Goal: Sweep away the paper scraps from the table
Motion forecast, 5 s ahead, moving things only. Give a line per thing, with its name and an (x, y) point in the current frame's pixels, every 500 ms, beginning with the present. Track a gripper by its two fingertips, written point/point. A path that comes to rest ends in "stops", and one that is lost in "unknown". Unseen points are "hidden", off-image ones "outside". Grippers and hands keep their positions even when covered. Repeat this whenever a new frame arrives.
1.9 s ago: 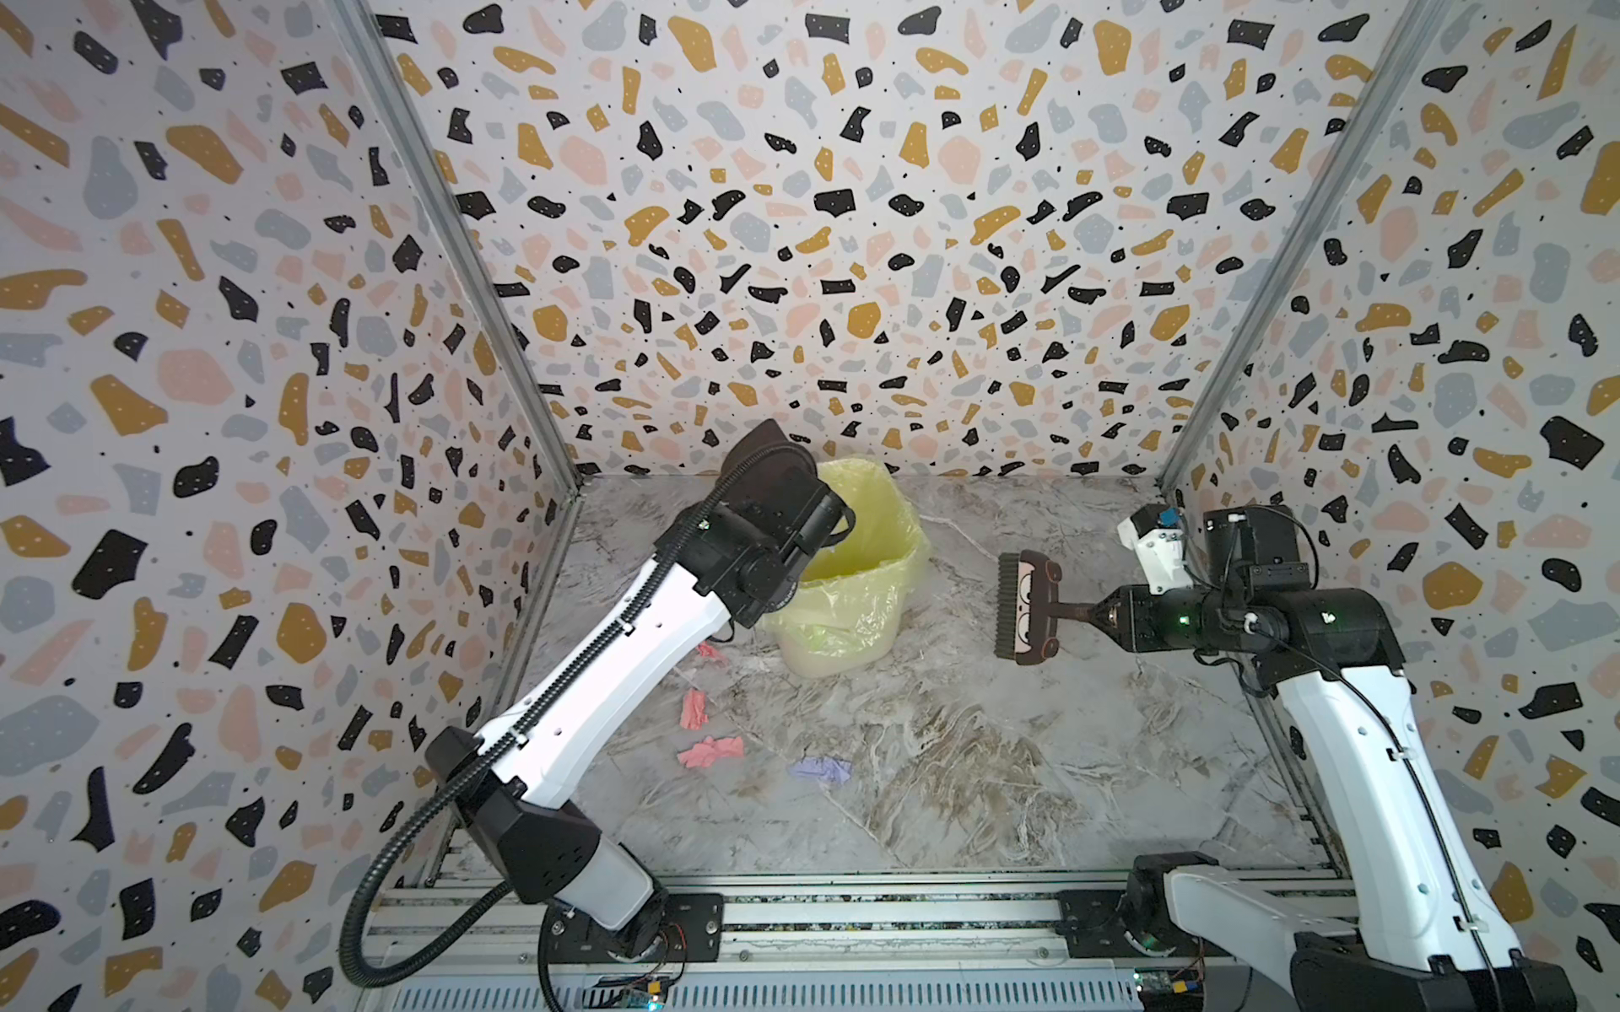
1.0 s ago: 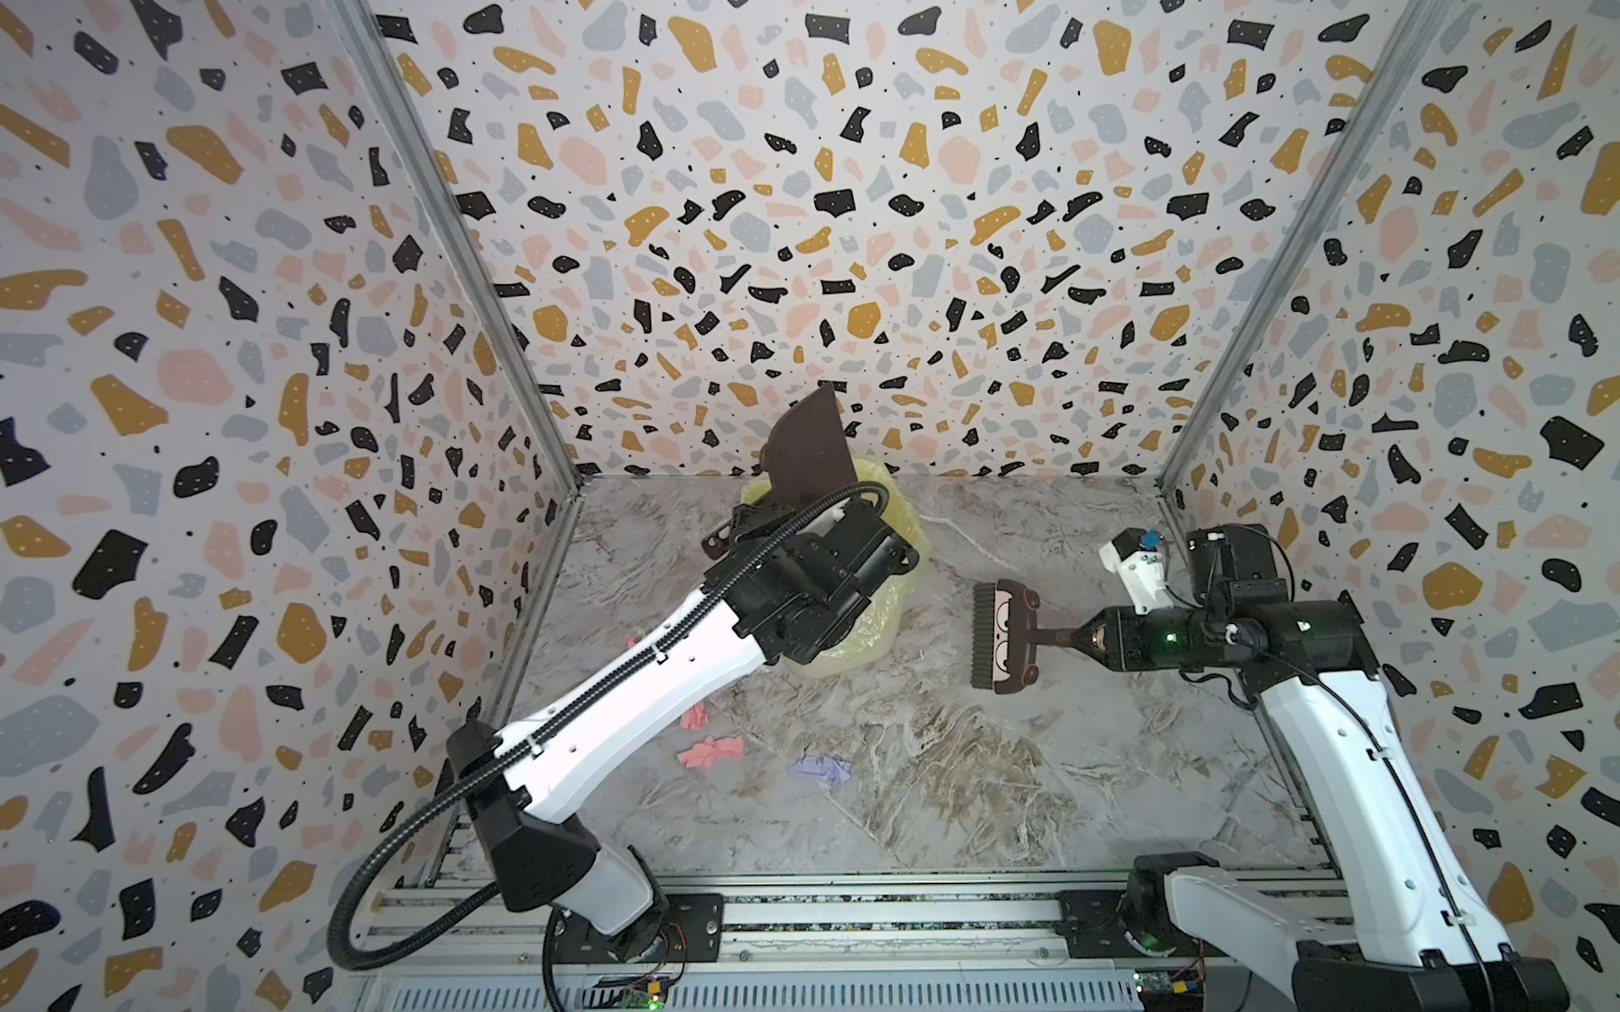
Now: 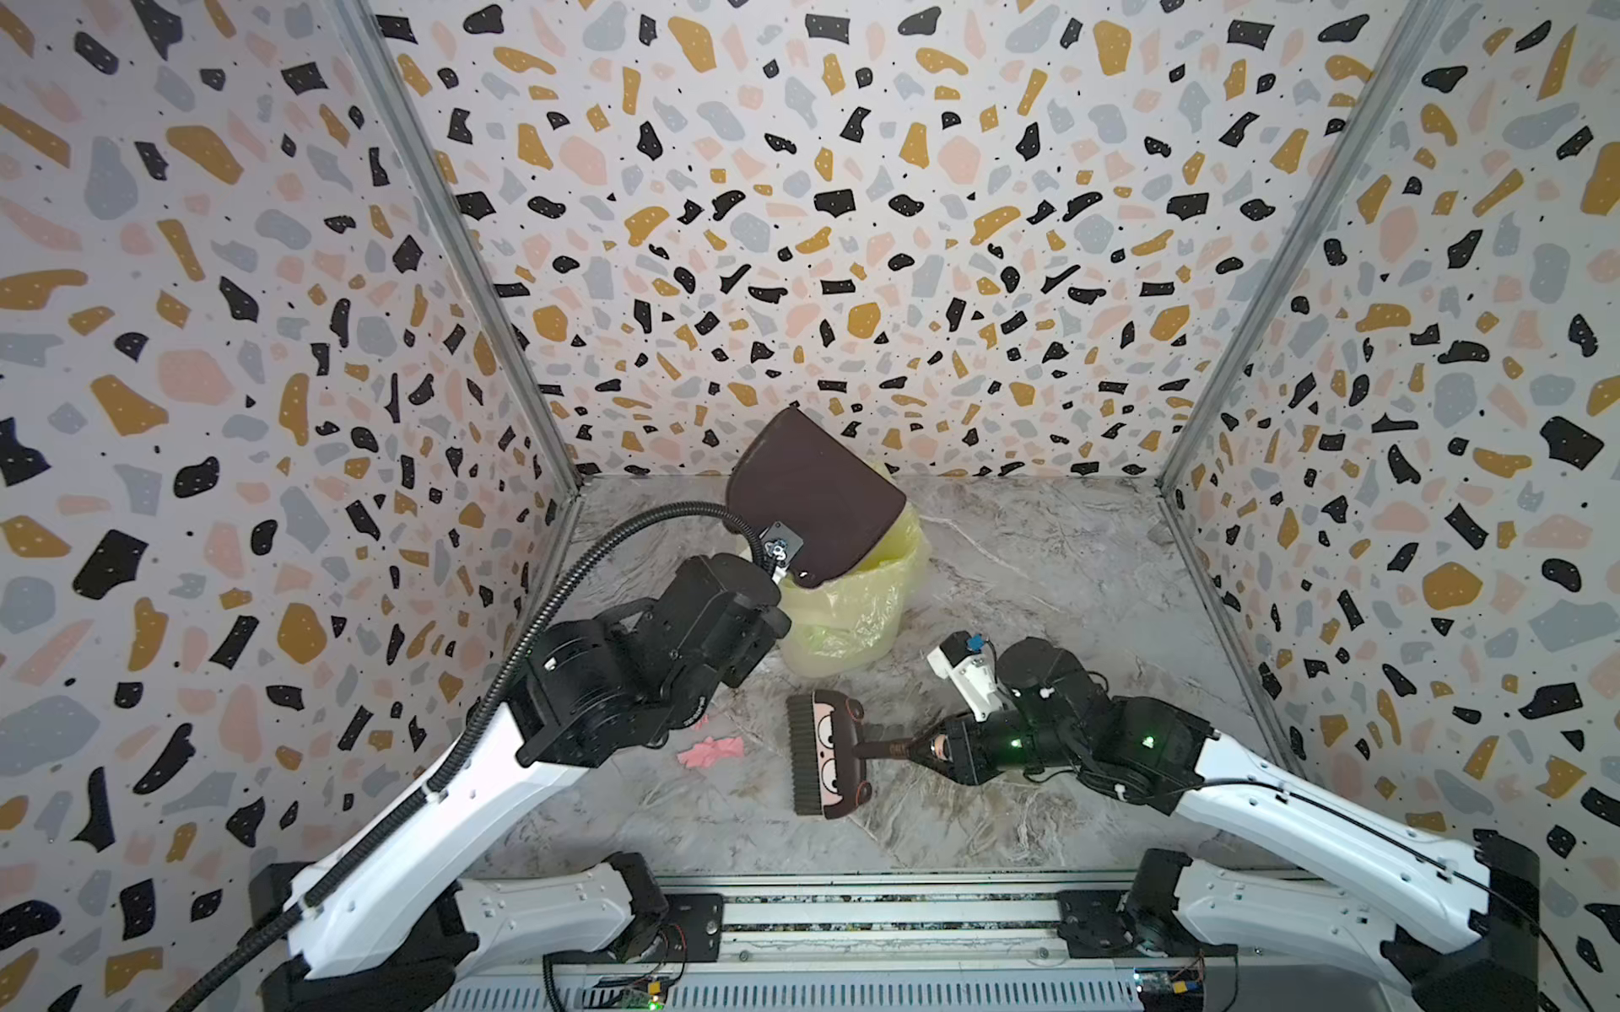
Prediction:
brown dustpan: (813, 498) (850, 574) (906, 678) (885, 746) (867, 799) (856, 794) (848, 789) (848, 789) (844, 789) (845, 786) (865, 759)
brown hand brush: (848, 751) (853, 754) (957, 721) (968, 700) (976, 689) (964, 713) (937, 726) (931, 724) (910, 742) (900, 748) (955, 705)
robot's left gripper: (730, 586)/(749, 599) (762, 652)/(779, 666) (807, 738)/(821, 756) (799, 827)/(812, 845) (784, 854)/(796, 870) (781, 846)/(794, 862) (773, 838)/(785, 853) (772, 837)/(784, 852) (771, 837)/(783, 852) (770, 836)/(782, 851) (781, 817)/(794, 832)
robot's right gripper: (909, 752)/(918, 749) (904, 751)/(915, 750) (1006, 722)/(1017, 722) (1035, 693)/(1048, 692) (986, 697)/(1000, 689) (982, 714)/(993, 704) (944, 732)/(955, 721) (943, 726)/(954, 715) (915, 752)/(924, 740) (907, 769)/(916, 756) (989, 706)/(1002, 699)

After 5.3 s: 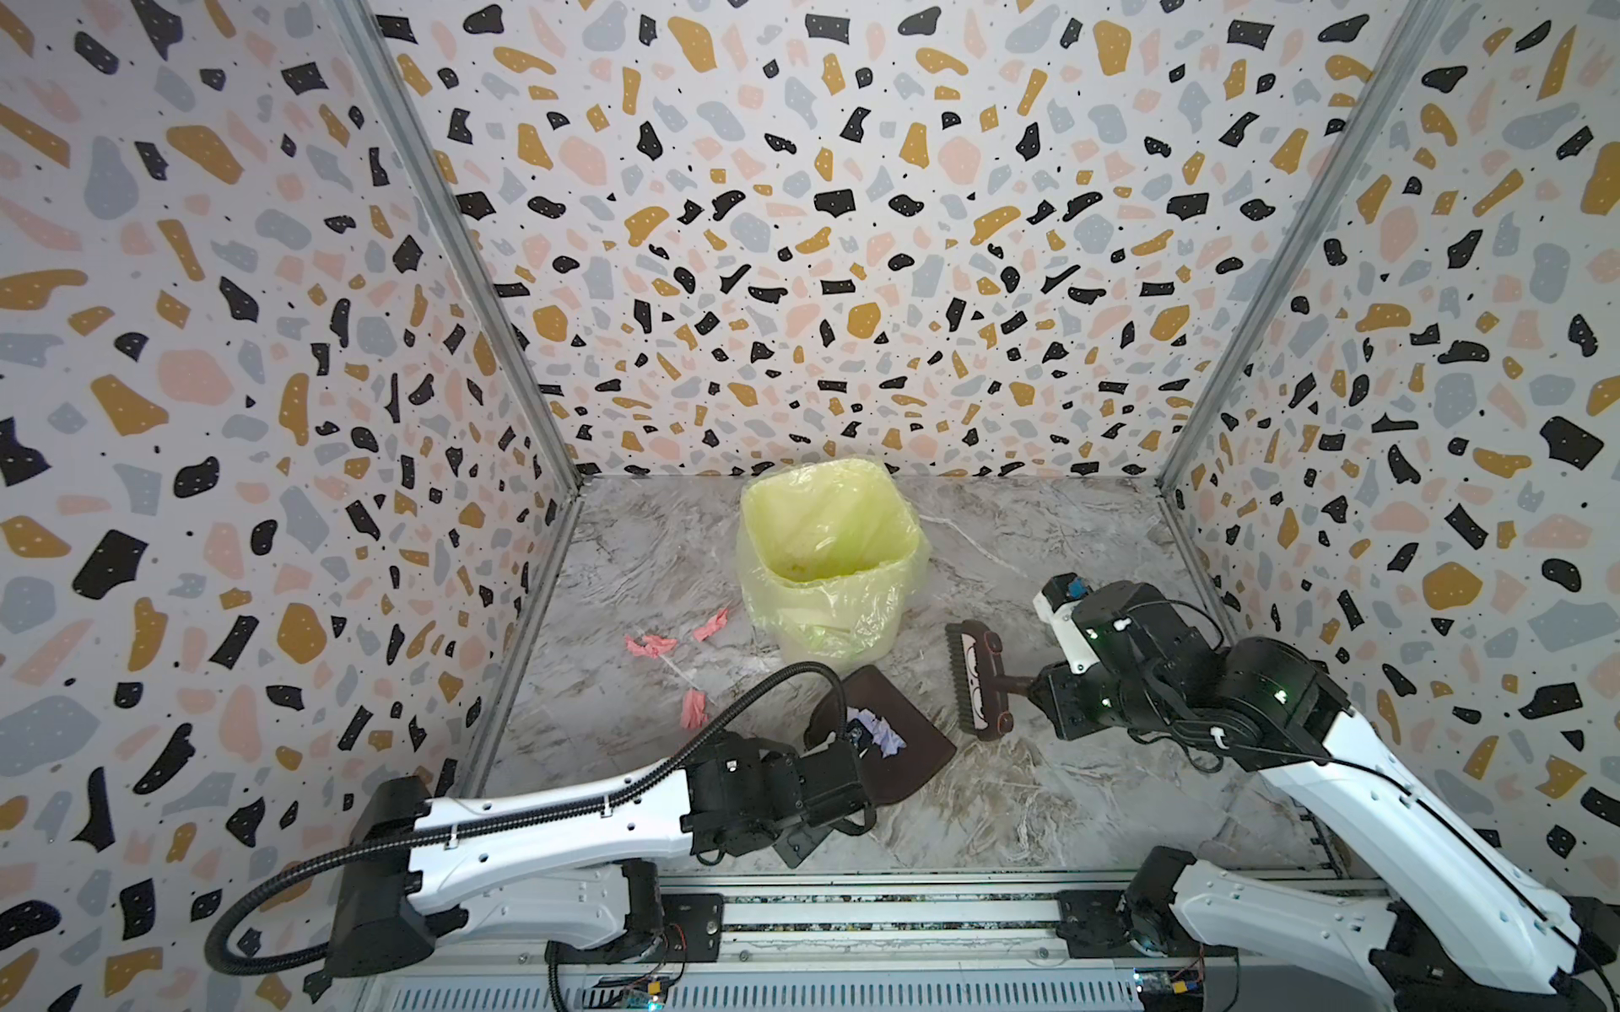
brown dustpan: (876, 739) (924, 701) (918, 631) (819, 523) (764, 498) (764, 496) (776, 494) (789, 489) stops
brown hand brush: (997, 681) (1020, 665) (1022, 665) (1017, 660) (1015, 660) (1011, 658) (1006, 660) (1004, 664) (999, 668) (989, 676) (908, 710)
purple paper scrap: (876, 731) (916, 693) (906, 625) (818, 523) (769, 501) hidden hidden hidden (820, 509) hidden hidden
robot's left gripper: (797, 795)/(810, 810) (828, 760)/(842, 777) (823, 704)/(840, 721) (749, 612)/(768, 623) (694, 587)/(713, 596) (695, 567)/(711, 579) (710, 551)/(721, 566) (725, 526)/(730, 543) (740, 523)/(742, 540) (742, 524)/(743, 541) (717, 532)/(728, 548)
robot's right gripper: (1029, 693)/(1042, 689) (1055, 680)/(1068, 679) (1060, 680)/(1073, 679) (1058, 676)/(1070, 675) (1055, 673)/(1067, 672) (1053, 667)/(1065, 666) (1053, 668)/(1064, 668) (1051, 668)/(1062, 667) (1047, 675)/(1058, 674) (1043, 679)/(1053, 679) (962, 763)/(970, 761)

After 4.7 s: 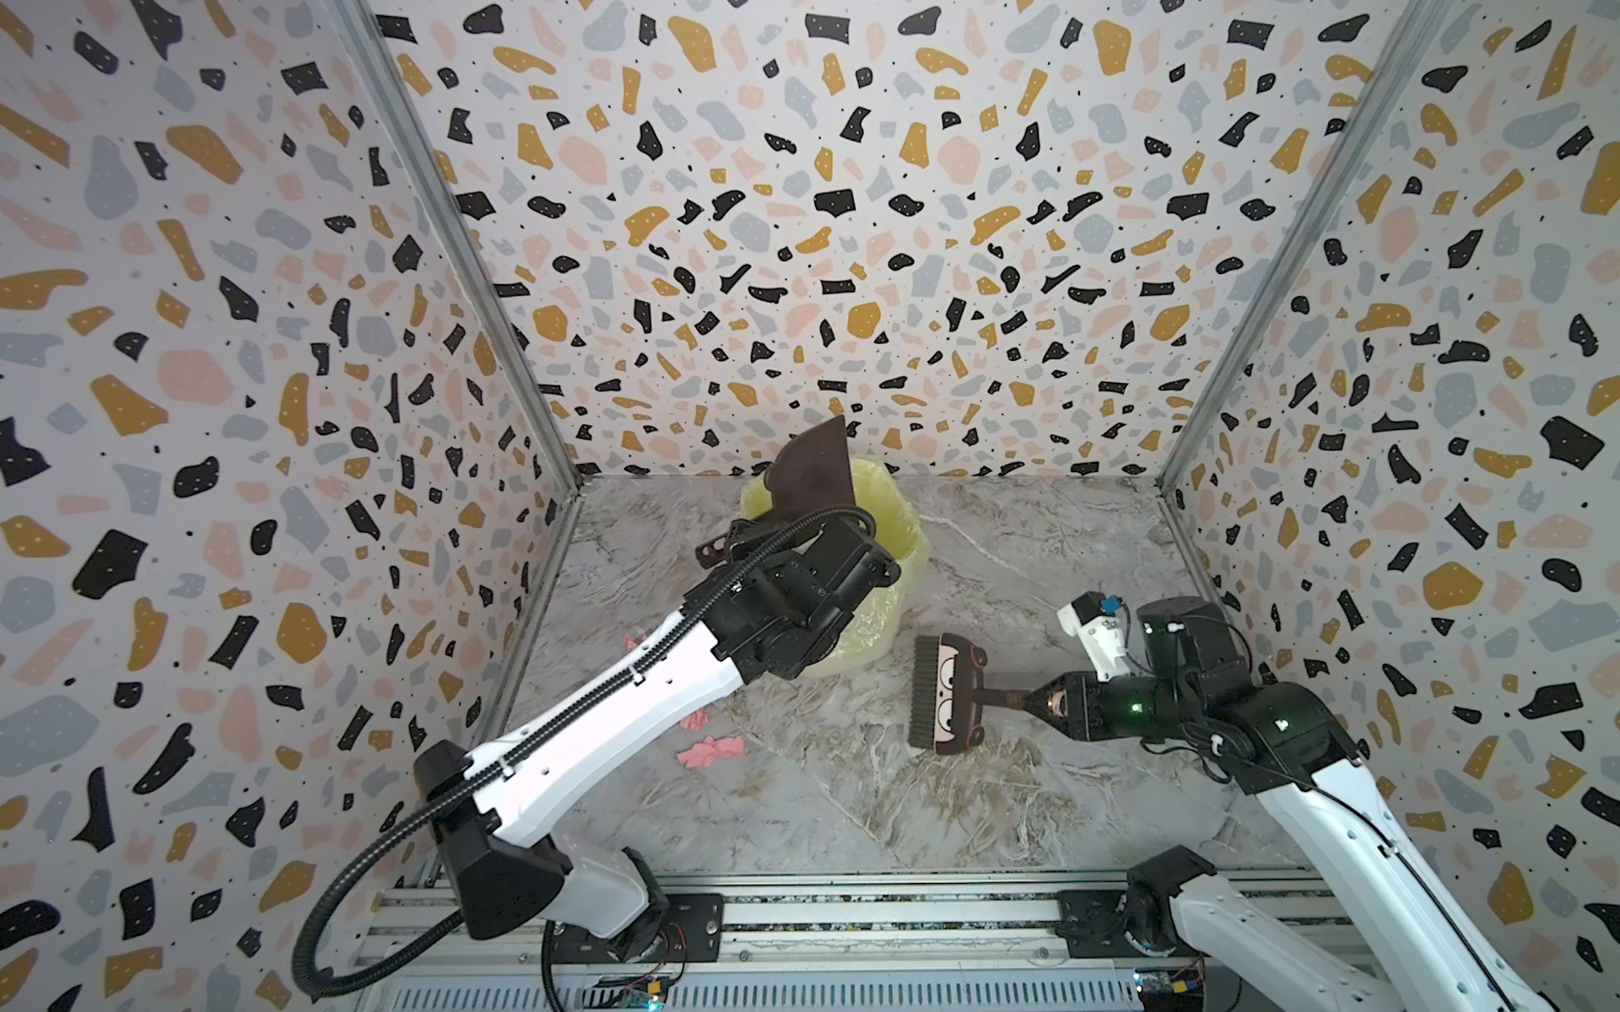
brown dustpan: (807, 486) (782, 484) (761, 487) (759, 502) (755, 509) (758, 511) (761, 513) (769, 516) (792, 533) (826, 559) (874, 623)
brown hand brush: (969, 696) (854, 722) (754, 740) (721, 721) (719, 717) (762, 727) (803, 731) (785, 756) (868, 744) (936, 729) (980, 705)
pink paper scrap: (711, 751) (711, 751) (711, 751) (712, 751) (719, 751) (759, 763) (802, 768) (818, 772) hidden hidden hidden
pink paper scrap: (694, 708) (694, 708) (694, 708) hidden hidden hidden hidden (815, 729) hidden hidden hidden
robot's left gripper: (739, 526)/(743, 543) (694, 541)/(711, 554) (684, 580)/(704, 592) (680, 597)/(699, 609) (675, 604)/(695, 616) (679, 604)/(698, 616) (681, 605)/(700, 617) (690, 606)/(709, 618) (700, 612)/(719, 623) (729, 630)/(746, 645) (782, 679)/(796, 697)
robot's right gripper: (1023, 704)/(1032, 704) (896, 788)/(904, 785) (824, 753)/(831, 753) (763, 734)/(771, 738) (749, 725)/(759, 731) (803, 735)/(812, 742) (877, 728)/(887, 733) (828, 748)/(839, 748) (909, 743)/(920, 744) (982, 735)/(993, 737) (1023, 698)/(1036, 700)

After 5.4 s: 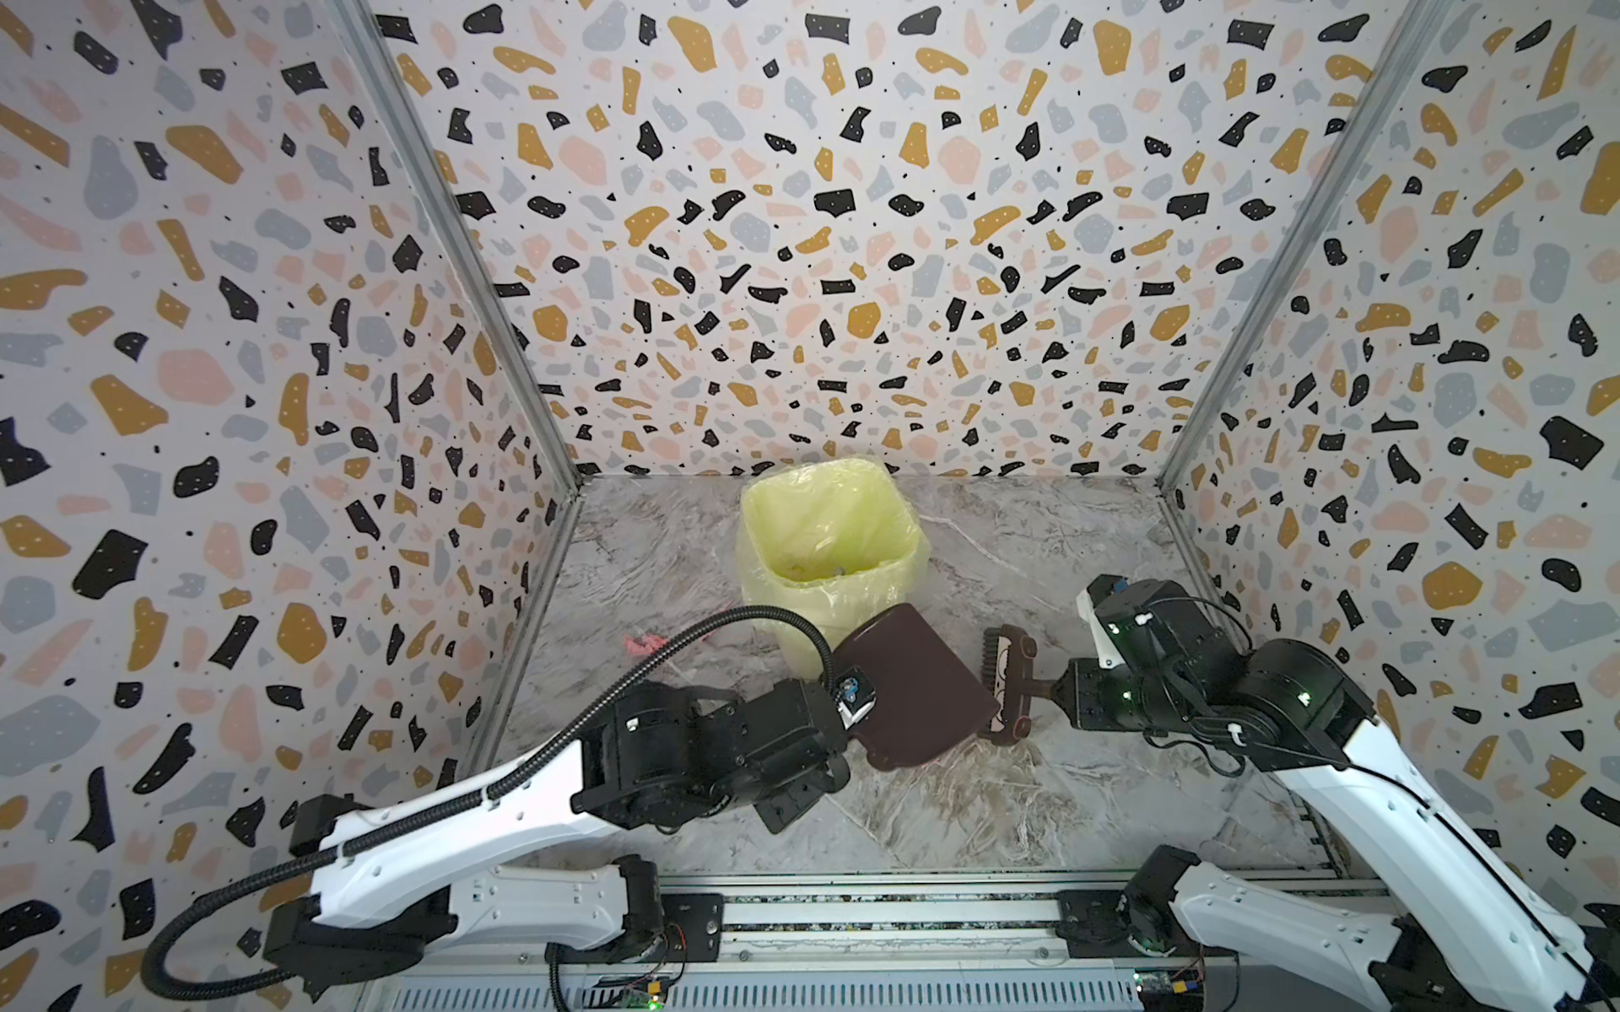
brown dustpan: (906, 688) (878, 769) (870, 789) (867, 797) (862, 793) stops
brown hand brush: (1023, 686) (1007, 683) (987, 689) (977, 693) (968, 697) (950, 703) (915, 722) (908, 723) (894, 730) (876, 741) (891, 749)
pink paper scrap: hidden (937, 744) (937, 744) (937, 744) (935, 744) (928, 746) (901, 757) (879, 766) hidden hidden hidden
pink paper scrap: hidden (916, 719) (916, 719) (916, 719) (916, 719) (913, 722) (885, 735) (845, 741) (836, 741) stops
robot's left gripper: (806, 748)/(819, 765) (782, 823)/(795, 840) (773, 844)/(785, 861) (787, 845)/(797, 862) (780, 835)/(791, 852) stops
robot's right gripper: (1053, 693)/(1068, 694) (1029, 685)/(1043, 683) (1003, 692)/(1017, 686) (981, 693)/(994, 686) (968, 690)/(980, 682) (951, 696)/(962, 686) (916, 717)/(927, 706) (903, 734)/(914, 723) (901, 722)/(912, 711) (887, 747)/(897, 733) (904, 750)/(914, 738)

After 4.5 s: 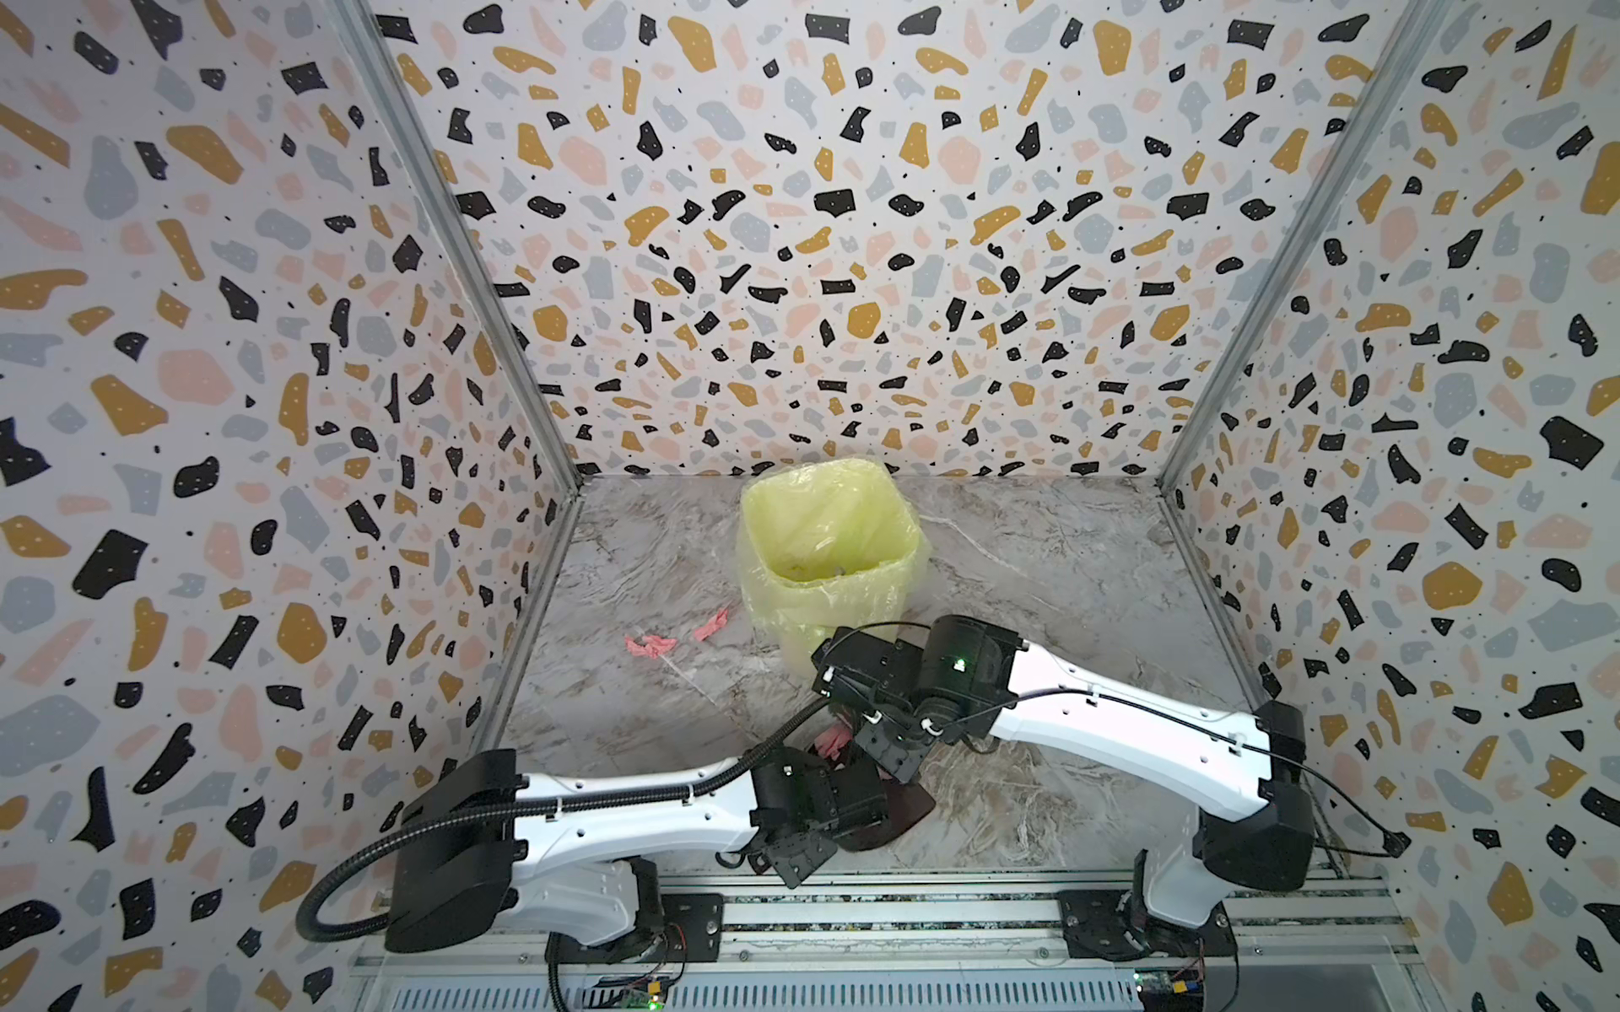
brown dustpan: (861, 787) (858, 782) (863, 756) (909, 744) (924, 692) (885, 609) (816, 540) (783, 512) (772, 498) (780, 488) (793, 476)
brown hand brush: (876, 741) (891, 749) (931, 693) (1000, 663) (1018, 662) (1025, 658) (1027, 656) (1022, 659) (996, 671) (986, 675) (984, 675)
pink paper scrap: hidden hidden (866, 764) (904, 762) (915, 712) (874, 628) (823, 569) hidden hidden hidden hidden
pink paper scrap: (833, 741) (828, 751) (828, 731) (861, 721) (870, 666) (831, 588) (780, 536) hidden hidden hidden hidden
thin pink paper scrap: (709, 625) (714, 627) (724, 655) (724, 655) (724, 655) (724, 655) hidden (724, 655) stops
robot's left gripper: (785, 830)/(796, 845) (783, 824)/(795, 840) (790, 802)/(802, 817) (817, 794)/(829, 812) (830, 760)/(845, 778) (800, 683)/(819, 696) (733, 623)/(753, 631) (717, 587)/(735, 596) (714, 555)/(729, 568) (721, 533)/(731, 549) (748, 514)/(750, 531)
robot's right gripper: (887, 747)/(897, 733) (904, 750)/(914, 738) (963, 697)/(975, 688) (1035, 672)/(1048, 668) (1055, 673)/(1068, 670) (1064, 666)/(1077, 664) (1070, 662)/(1082, 660) (1061, 657)/(1072, 656) (1038, 663)/(1048, 662) stops

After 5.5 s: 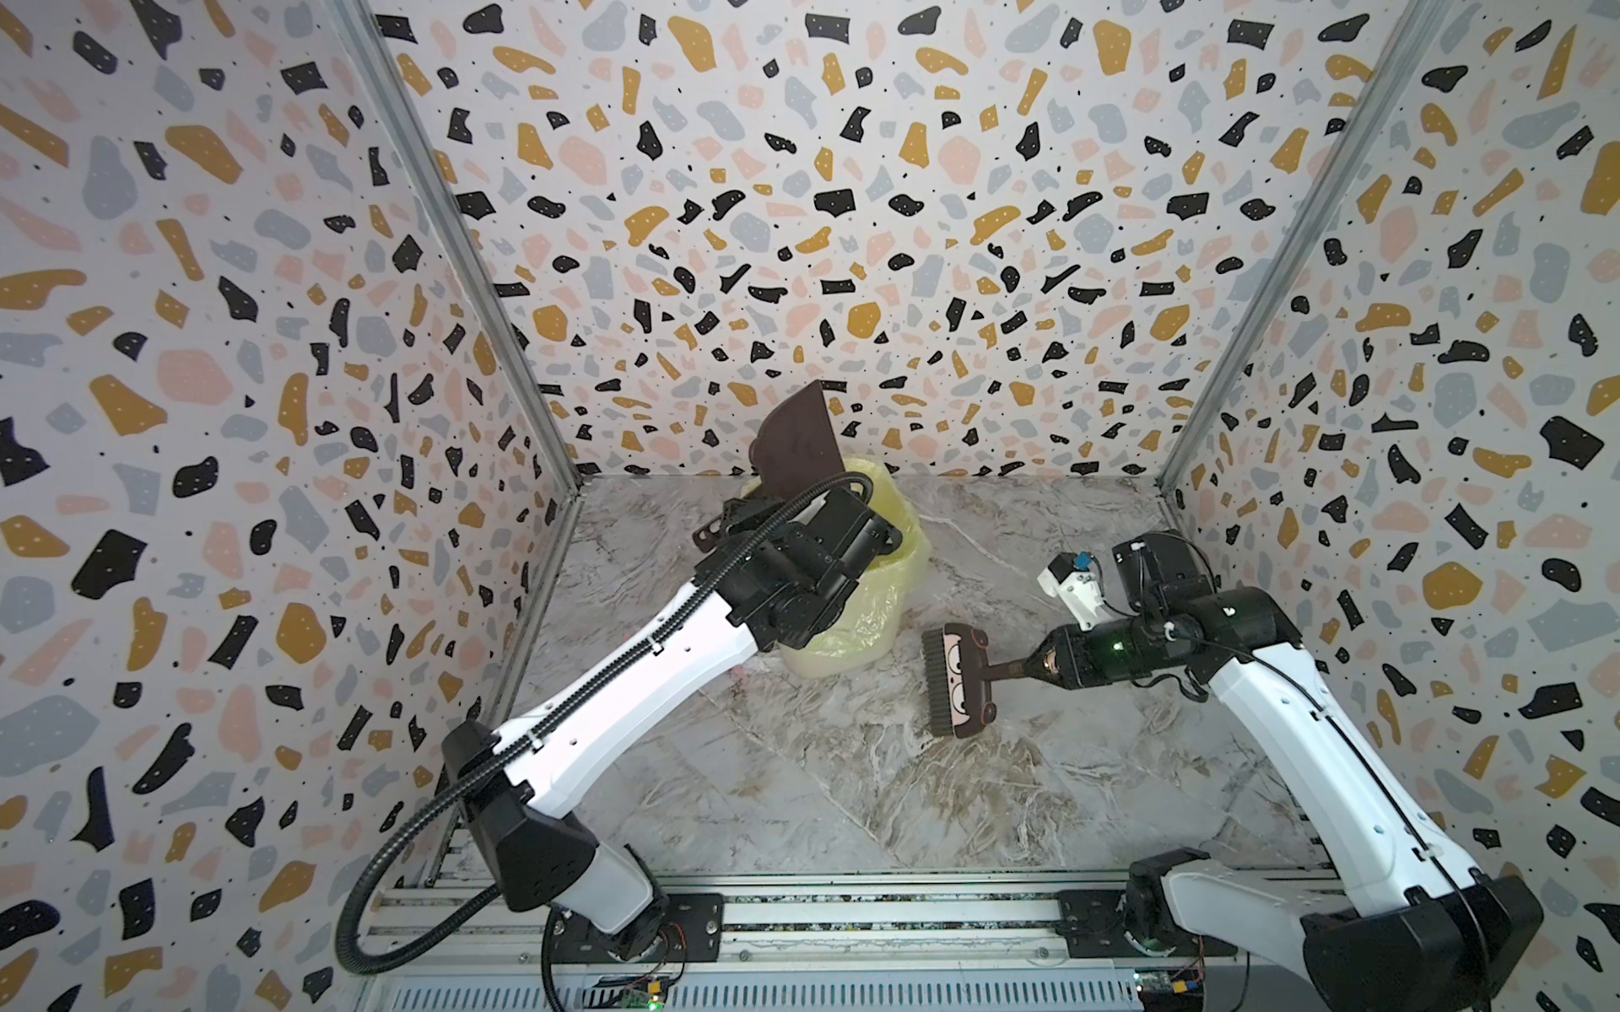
brown dustpan: (795, 453) (791, 470) (787, 492) (781, 503) (775, 506) (771, 511) (768, 514) (767, 514) (777, 519) (825, 549) (861, 600)
brown hand brush: (977, 678) (863, 742) (775, 735) (740, 683) (744, 690) (759, 736) (773, 762) (758, 760) (828, 754) (909, 734) (914, 744)
thin pink paper scrap: (724, 655) hidden hidden hidden hidden (739, 726) (761, 738) (777, 754) hidden hidden hidden
robot's left gripper: (733, 507)/(740, 523) (712, 542)/(729, 554) (707, 589)/(727, 600) (706, 598)/(726, 609) (697, 600)/(717, 612) (694, 608)/(713, 619) (691, 607)/(711, 619) (688, 608)/(708, 619) (698, 611)/(717, 623) (736, 631)/(753, 646) (758, 671)/(772, 688)
robot's right gripper: (1023, 670)/(1033, 669) (935, 762)/(943, 761) (824, 757)/(832, 759) (767, 709)/(774, 715) (764, 702)/(770, 710) (777, 745)/(786, 752) (827, 781)/(838, 785) (780, 770)/(793, 770) (867, 757)/(879, 758) (944, 739)/(957, 740) (950, 742)/(963, 742)

